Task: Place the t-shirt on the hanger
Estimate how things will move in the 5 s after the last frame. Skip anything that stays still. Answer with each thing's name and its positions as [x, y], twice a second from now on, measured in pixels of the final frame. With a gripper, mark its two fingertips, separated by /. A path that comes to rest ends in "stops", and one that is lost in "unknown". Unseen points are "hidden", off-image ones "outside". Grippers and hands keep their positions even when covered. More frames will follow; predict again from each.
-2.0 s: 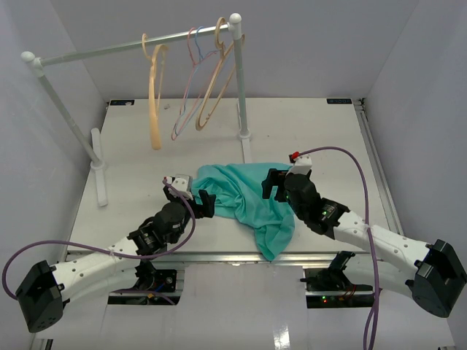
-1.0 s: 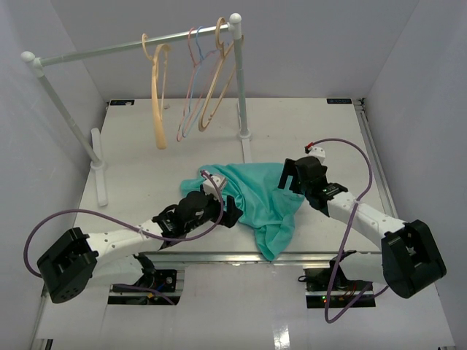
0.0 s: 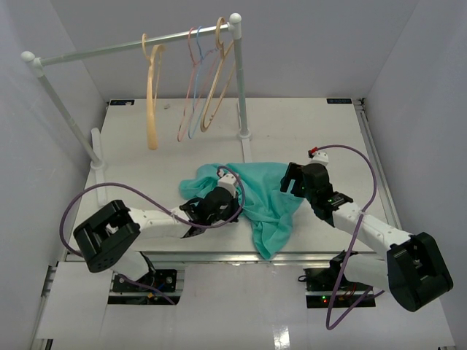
teal t-shirt: [250, 199] [233, 200] [219, 200] [217, 199] [216, 198] [218, 195] stops
robot's left gripper: [240, 209]/[240, 209] [194, 180]/[194, 180] [194, 182]/[214, 182] [222, 197]/[241, 202] [222, 220]/[239, 225] [237, 201]/[237, 201] [213, 206]/[213, 206] [209, 197]/[232, 199] [226, 196]/[247, 195] [228, 205]/[248, 201] [230, 207]/[245, 203]
robot's right gripper: [283, 181]/[303, 184] [279, 185]/[293, 187] [273, 194]/[284, 194] [269, 191]/[280, 191] [271, 191]/[275, 191] [281, 180]/[281, 180] [288, 199]/[288, 199] [271, 210]/[271, 210] [273, 208]/[273, 208] [274, 205]/[274, 205] [274, 204]/[274, 204]

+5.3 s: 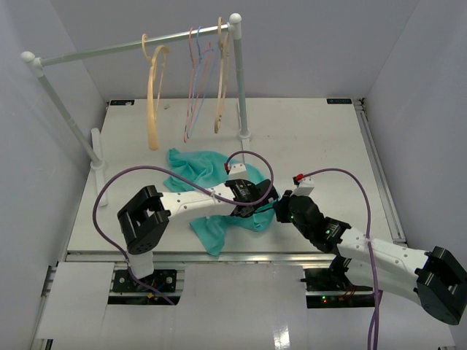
beige hanger: [223, 80] [223, 80] [223, 80] [223, 80] [223, 80] [223, 80] [223, 79] [224, 78] [230, 72] [245, 87] [257, 131]
robot's left gripper: [234, 207]/[243, 205] [216, 218]/[216, 218] [221, 217]/[221, 217] [218, 221]/[218, 221] [218, 223]/[218, 223] [218, 223]/[218, 223] [218, 223]/[218, 223] [218, 223]/[218, 223] [217, 222]/[217, 222] [217, 222]/[217, 222] [222, 212]/[222, 212]
robot's right gripper: [274, 204]/[275, 204] [275, 204]/[275, 204] [260, 197]/[279, 197] [240, 110]/[265, 108] [216, 102]/[239, 98] [222, 103]/[239, 100] [225, 98]/[233, 97] [230, 98]/[232, 98] [235, 91]/[236, 90] [254, 100]/[255, 100] [293, 155]/[294, 155]

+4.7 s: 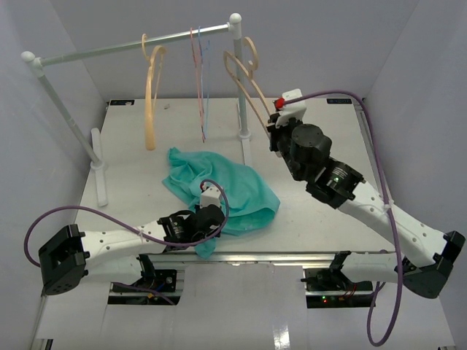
teal t-shirt: [222, 194] [220, 195] [218, 194] [213, 192] [211, 190] [208, 189] [205, 186] [204, 185] [202, 186] [198, 183] [193, 177]
beige hanger: [253, 96] [260, 162] [254, 187] [253, 189] [257, 192] [250, 197] [235, 194] [232, 193] [230, 196] [234, 195] [237, 187]
robot's left gripper: [217, 221]/[217, 221] [217, 196]/[217, 196] [209, 186]/[209, 186] [194, 178]/[194, 178] [194, 176]/[194, 176] [196, 172]/[196, 172] [205, 168]/[205, 168] [216, 172]/[216, 172] [217, 176]/[230, 181] [215, 162]/[231, 166] [204, 143]/[223, 151]
robot's right gripper: [271, 120]/[272, 120] [294, 183]/[295, 182] [281, 204]/[282, 203] [288, 202]/[289, 201] [293, 210]/[294, 209] [289, 213]/[289, 212] [269, 206]/[269, 205] [265, 205]/[265, 204] [262, 211]/[262, 210] [264, 207]/[265, 206] [269, 205]/[269, 204]

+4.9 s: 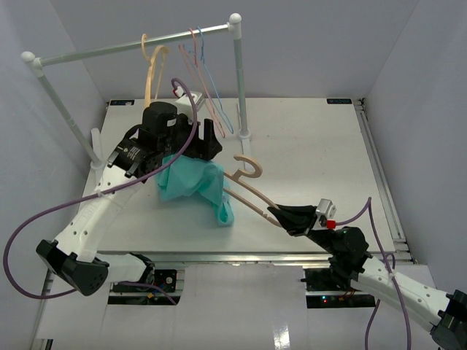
teal t-shirt: [193, 178] [193, 171] [192, 182] [193, 188] [192, 189] [190, 189] [188, 191] [189, 190] [188, 193] [188, 197] [186, 205]
beige hanger: [236, 187] [240, 182] [237, 185] [233, 191] [231, 192] [231, 194] [231, 195] [231, 195] [230, 198] [229, 202] [226, 203]
robot's left gripper: [201, 141]/[221, 148] [216, 135]/[231, 148] [218, 146]/[233, 159] [206, 152]/[225, 165] [206, 149]/[224, 162] [208, 144]/[227, 154] [201, 143]/[219, 157] [171, 130]/[191, 157] [187, 153]/[196, 181] [198, 169]/[201, 193] [201, 188]/[202, 193]
robot's right gripper: [269, 204]/[269, 204] [270, 202]/[271, 201] [270, 204]/[270, 203] [266, 207]/[266, 207] [264, 210]/[264, 209] [263, 210]/[264, 209] [263, 211]/[264, 210] [265, 209]/[265, 209] [265, 213]/[265, 212] stops

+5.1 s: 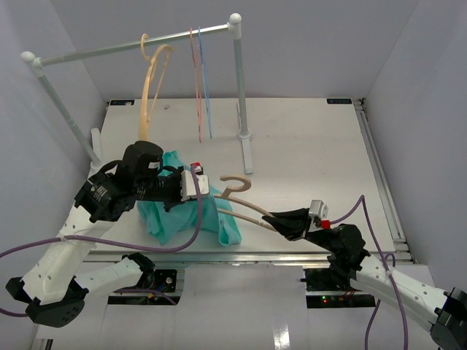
beige hanger: [225, 203] [224, 210] [223, 215] [221, 221] [223, 221] [217, 206] [214, 194] [217, 189] [217, 186] [217, 187] [222, 196]
robot's left gripper: [201, 196]/[201, 196] [213, 198]/[213, 207] [214, 213]/[214, 216] [213, 218]/[213, 225] [214, 221]/[214, 223] [209, 209]/[209, 211] [207, 198]/[208, 199] [211, 194]/[212, 195] [210, 192]/[211, 193] [208, 192]/[209, 194] [214, 207]/[215, 209]
robot's right gripper: [262, 215]/[262, 214] [261, 219]/[261, 218] [260, 221]/[260, 220] [259, 225]/[260, 224] [259, 225]/[259, 224] [265, 208]/[280, 191] [263, 205]/[270, 200] [232, 217]/[238, 212] [227, 219]/[234, 215] [239, 211]/[239, 211] [279, 177]/[280, 177]

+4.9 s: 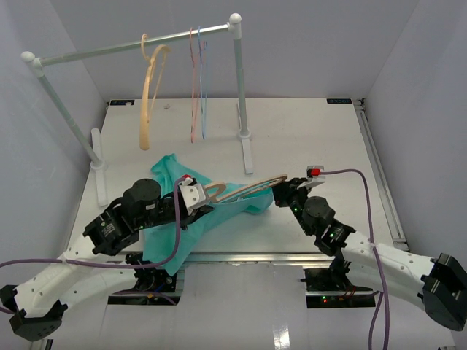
teal t-shirt: [193, 209] [199, 210] [207, 212] [224, 220] [231, 224] [236, 225] [241, 224] [250, 222] [269, 225] [282, 228] [286, 229]
beige hanger: [221, 196] [224, 196] [228, 202] [234, 218] [235, 222] [240, 221] [249, 218] [262, 219] [286, 222] [302, 225] [309, 226]
robot's left gripper: [213, 205]/[214, 207] [213, 205]/[214, 207] [218, 207]/[219, 209] [226, 222]/[226, 224] [228, 225]/[228, 227] [230, 225]/[230, 227] [231, 224]/[232, 226] [223, 180]/[231, 211] [207, 181]/[213, 190] [202, 183]/[218, 208] [217, 203]/[217, 203]
robot's right gripper: [273, 180]/[273, 180] [284, 173]/[284, 173] [260, 174]/[260, 174] [256, 206]/[263, 193] [250, 211]/[253, 187] [222, 215]/[221, 192] [220, 207]/[220, 206] [245, 202]/[245, 201] [270, 202]/[270, 201] [286, 204]/[287, 203] [293, 204]/[294, 203]

